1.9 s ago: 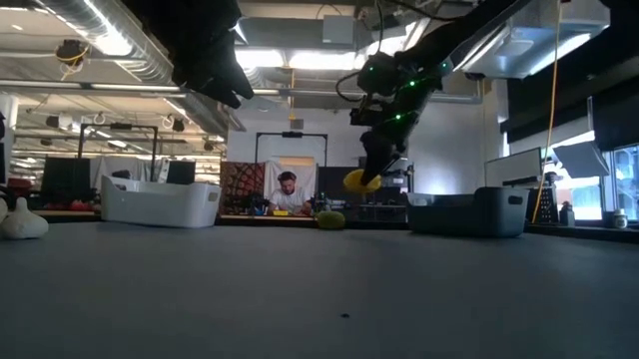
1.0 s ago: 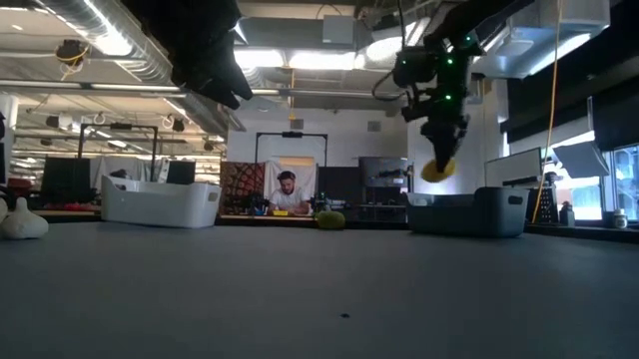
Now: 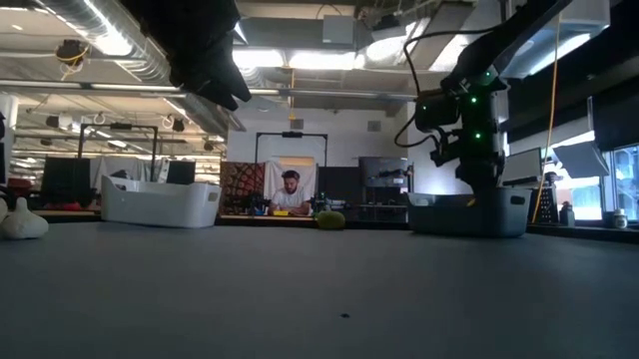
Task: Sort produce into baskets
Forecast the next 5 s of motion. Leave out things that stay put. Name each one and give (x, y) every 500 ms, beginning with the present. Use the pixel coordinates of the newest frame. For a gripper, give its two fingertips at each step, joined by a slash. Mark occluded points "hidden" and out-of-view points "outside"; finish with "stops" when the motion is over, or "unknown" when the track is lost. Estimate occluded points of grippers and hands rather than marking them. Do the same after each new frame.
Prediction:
white garlic bulb: (24, 222) (24, 222) (24, 222) (24, 222) (24, 222) (24, 222) (25, 222) (31, 223) (85, 188) (149, 136) (229, 61)
robot's left gripper: (237, 108)/(248, 99) (239, 107)/(250, 98) (222, 101)/(229, 90) (146, 104)/(143, 91) (94, 149)/(85, 141) (39, 198)/(19, 202) (27, 224)/(4, 228) (28, 225)/(19, 226) (58, 203)/(51, 203) (157, 137)/(151, 133) (256, 41)/(252, 32)
robot's right gripper: (485, 213)/(489, 208) (480, 205)/(487, 196) (417, 149)/(427, 149) (348, 101)/(354, 113) (359, 105)/(364, 125) (358, 106)/(364, 125) (358, 108)/(365, 126) (359, 110)/(366, 127) (357, 106)/(364, 125) (346, 62)/(350, 101) (315, 29)/(315, 75)

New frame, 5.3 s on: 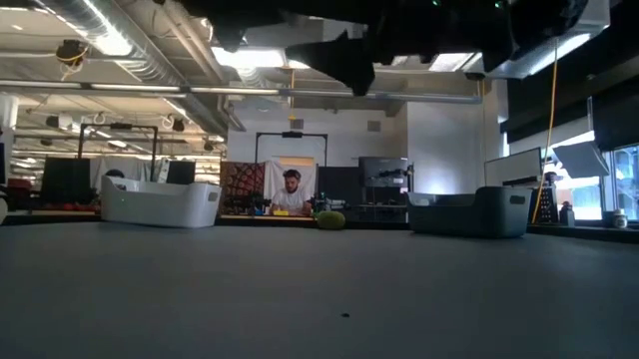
white garlic bulb: (283, 10) (293, 21) (294, 23) (338, 17) (390, 10) hidden hidden hidden hidden hidden hidden
robot's left gripper: (292, 13)/(290, 2) (292, 20)/(289, 10) (293, 19)/(290, 6) (265, 18)/outside (228, 43)/(216, 18) (228, 49)/(216, 26) stops
robot's right gripper: (285, 5)/(287, 54) outside/(284, 35) (285, 11)/(284, 27) (289, 21)/(289, 36) (354, 25)/(349, 41) outside outside outside outside outside outside

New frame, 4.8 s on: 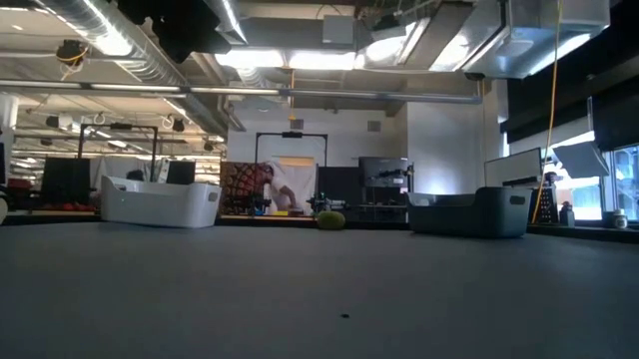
white garlic bulb: (1, 210) (1, 210) (1, 210) (1, 210) (1, 210) (1, 210) (1, 214) (11, 214) (33, 204) (105, 159) hidden
robot's left gripper: (229, 49)/(218, 25) (229, 48)/(218, 25) (201, 87)/(186, 71) (139, 145)/(125, 141) (90, 180)/(72, 183) (35, 188)/outside outside outside (14, 224)/outside (123, 166)/(117, 164) (235, 79)/(233, 70)
robot's right gripper: outside outside outside/(515, 19) (470, 79)/(479, 88) (474, 91)/(480, 98) (471, 88)/(478, 96) (471, 88)/(477, 96) (470, 86)/(476, 95) (466, 82)/(473, 92) (464, 79)/(471, 91) (448, 71)/(458, 84)

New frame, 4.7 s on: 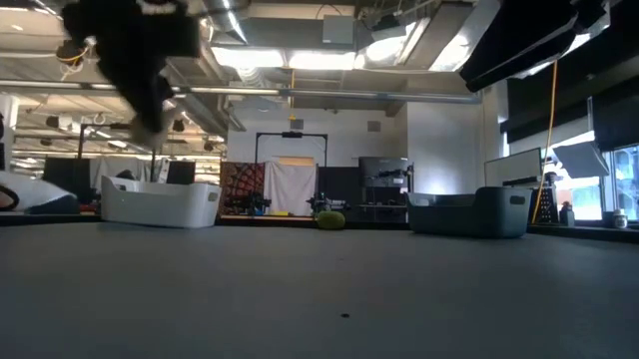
white garlic bulb: (148, 132) hidden hidden (313, 2) (319, 4) (328, 5) (337, 7) hidden hidden hidden hidden
robot's left gripper: (163, 138)/(159, 133) (260, 51)/(258, 39) outside outside outside outside outside (268, 30)/(258, 2) stops
robot's right gripper: (462, 78)/(470, 90) (426, 55)/(436, 70) (337, 5)/(352, 30) (308, 4)/(322, 32) outside/(316, 23) outside/(310, 11) outside/(313, 13) outside/(401, 14) outside outside outside

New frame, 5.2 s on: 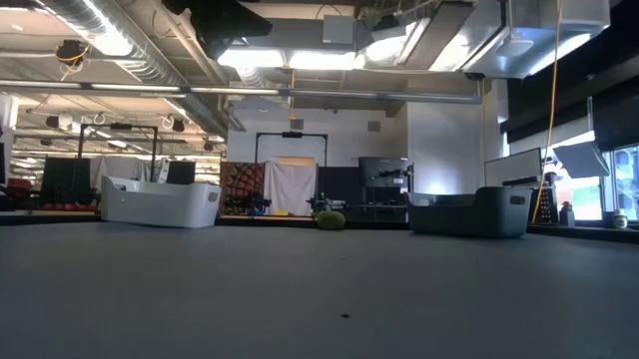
green oval fruit: (330, 220) (330, 220) (330, 220) (330, 220) (330, 220) (330, 220) (330, 220) (330, 220) (330, 220) (330, 220) (324, 197)
robot's left gripper: (269, 28)/outside (269, 28)/outside (269, 28)/outside (269, 28)/outside (263, 39)/(254, 10) (234, 85)/(224, 65) (243, 91)/(239, 81) (253, 101)/(252, 97) (254, 114)/(258, 113) stops
robot's right gripper: outside outside outside (546, 61)/(550, 95) (410, 108)/(432, 125) (375, 139)/(396, 135) (349, 179)/(368, 174) (336, 190)/(355, 191) (322, 205)/(340, 208) (326, 220)/(337, 222) (325, 215)/(331, 216)

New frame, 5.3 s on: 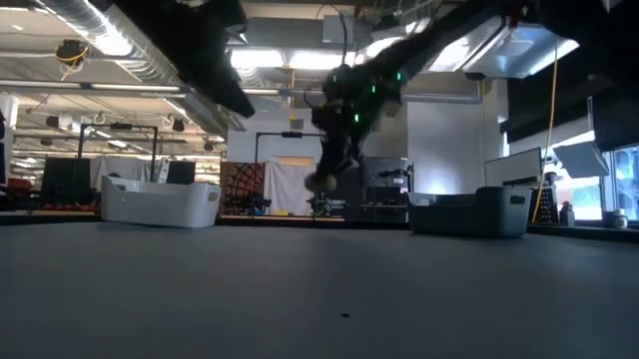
green oval fruit: (321, 182) (300, 160) (300, 147) (286, 126) (285, 115) (284, 104) (256, 114) (222, 129) (188, 145) (180, 167) (179, 185)
robot's left gripper: (251, 115)/(253, 114) (239, 123)/(238, 120) (252, 129)/(254, 123) (262, 118)/(264, 99) (271, 109)/(275, 89) (273, 102)/(276, 92) (268, 109)/(271, 100) (213, 124)/(219, 120) (175, 138)/(184, 139) (173, 170)/(182, 172) (173, 180)/(187, 185)
robot's right gripper: (316, 182)/(321, 185) (293, 156)/(297, 161) (301, 149)/(306, 145) (284, 125)/(289, 119) (277, 103)/(283, 97) (277, 103)/(284, 97) (323, 98)/(331, 88) (387, 175)/(390, 162) (369, 242)/(376, 248) (358, 243)/(369, 246) (357, 243)/(368, 245)

